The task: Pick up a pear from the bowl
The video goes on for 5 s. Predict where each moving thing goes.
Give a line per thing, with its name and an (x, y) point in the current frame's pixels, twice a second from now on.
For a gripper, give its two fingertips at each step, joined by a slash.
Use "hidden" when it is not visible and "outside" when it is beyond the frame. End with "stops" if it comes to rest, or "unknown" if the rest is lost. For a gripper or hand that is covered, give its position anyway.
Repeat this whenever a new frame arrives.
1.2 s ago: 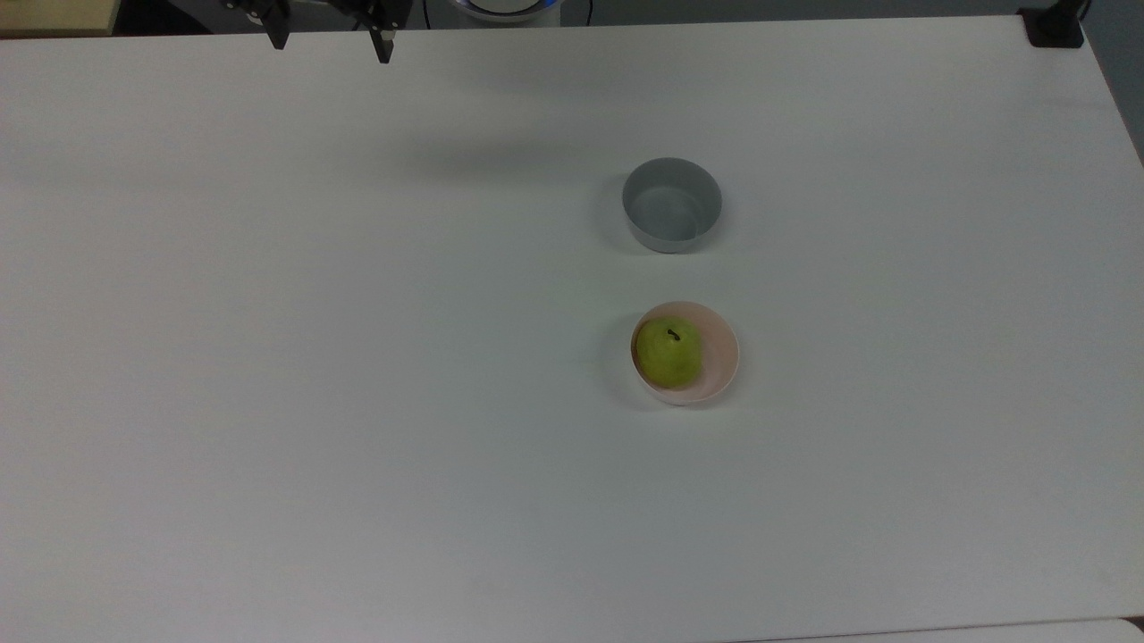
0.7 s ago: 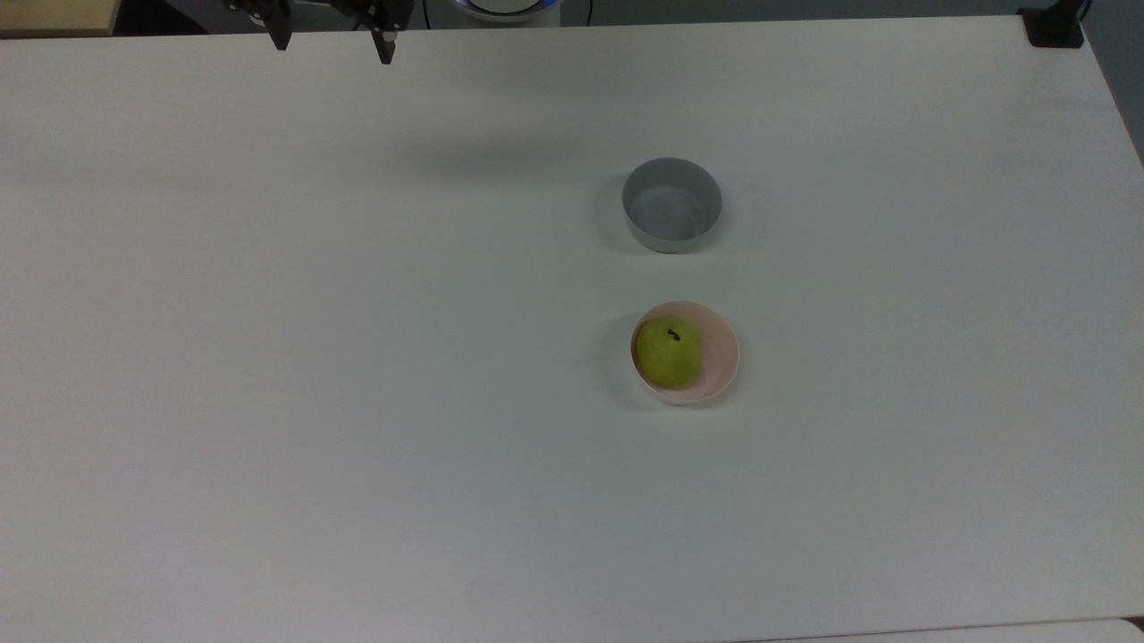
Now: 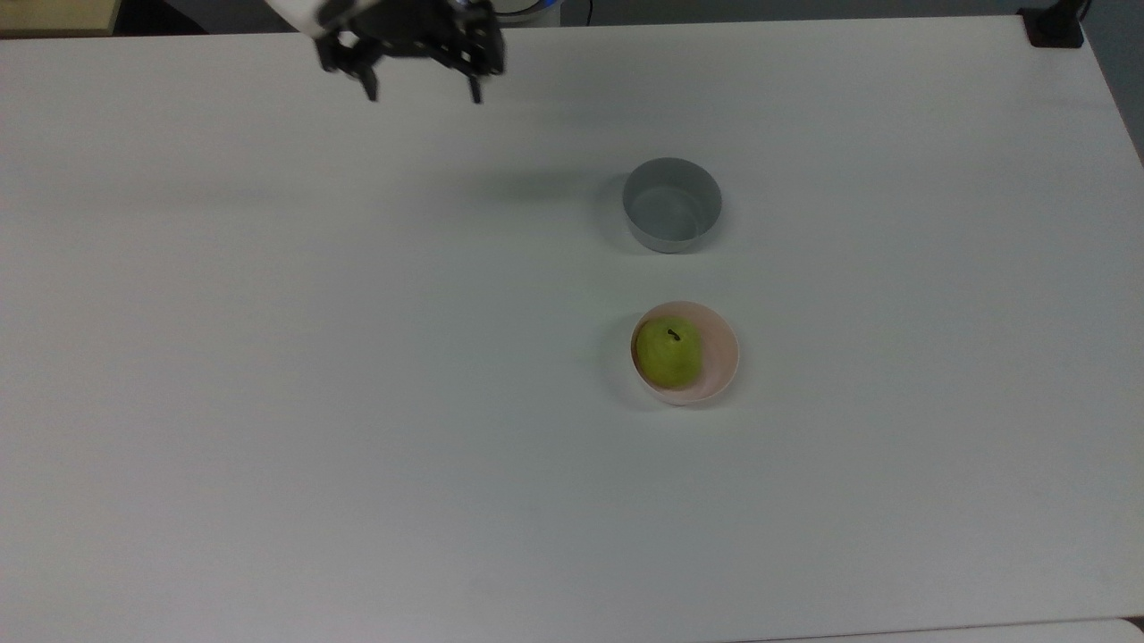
green pear: (669, 352) (669, 352) (669, 352) (669, 352) (669, 352) (669, 353) (671, 355) (676, 336) (612, 284) (490, 234) (436, 241)
gripper: (387, 101)/(480, 102) (548, 182)/(642, 179) (660, 266)/(754, 270) (659, 324)/(745, 329) (644, 342)/(723, 346) (638, 349)/(711, 352) (643, 354)/(699, 356) (657, 344)/(716, 346) (600, 279)/(667, 281) (423, 207)/(490, 208) (407, 233)/(467, 233)

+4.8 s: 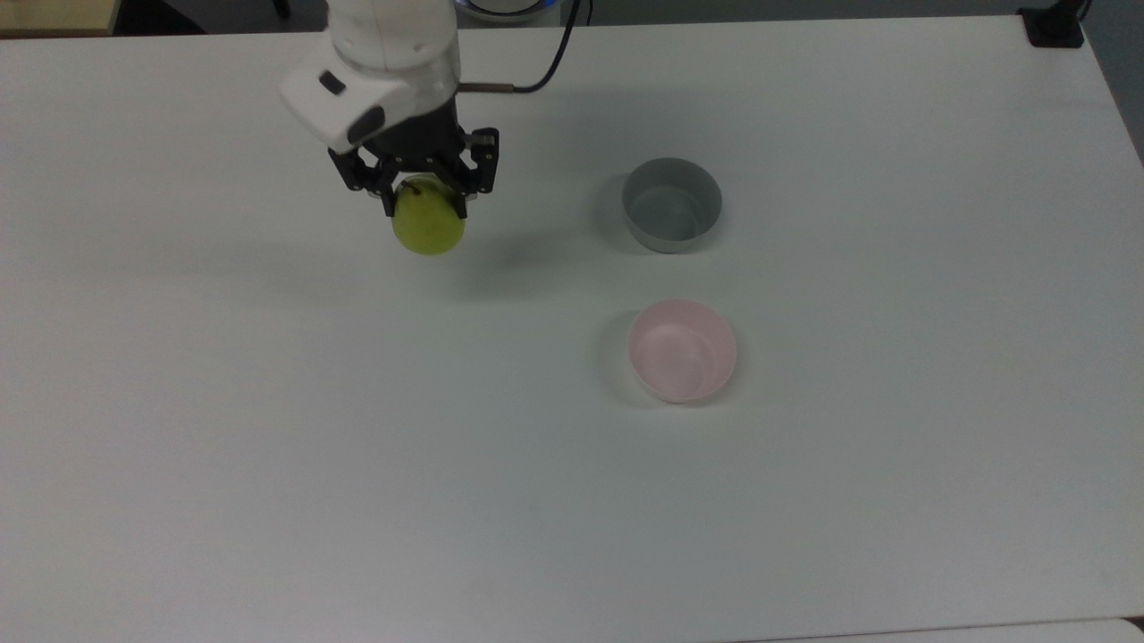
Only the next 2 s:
green pear: (427, 218) (443, 262) (447, 282) stops
gripper: (393, 211)/(457, 213) (413, 265)/(471, 265) (417, 282)/(473, 281) (401, 281)/(478, 280) (392, 274)/(473, 275)

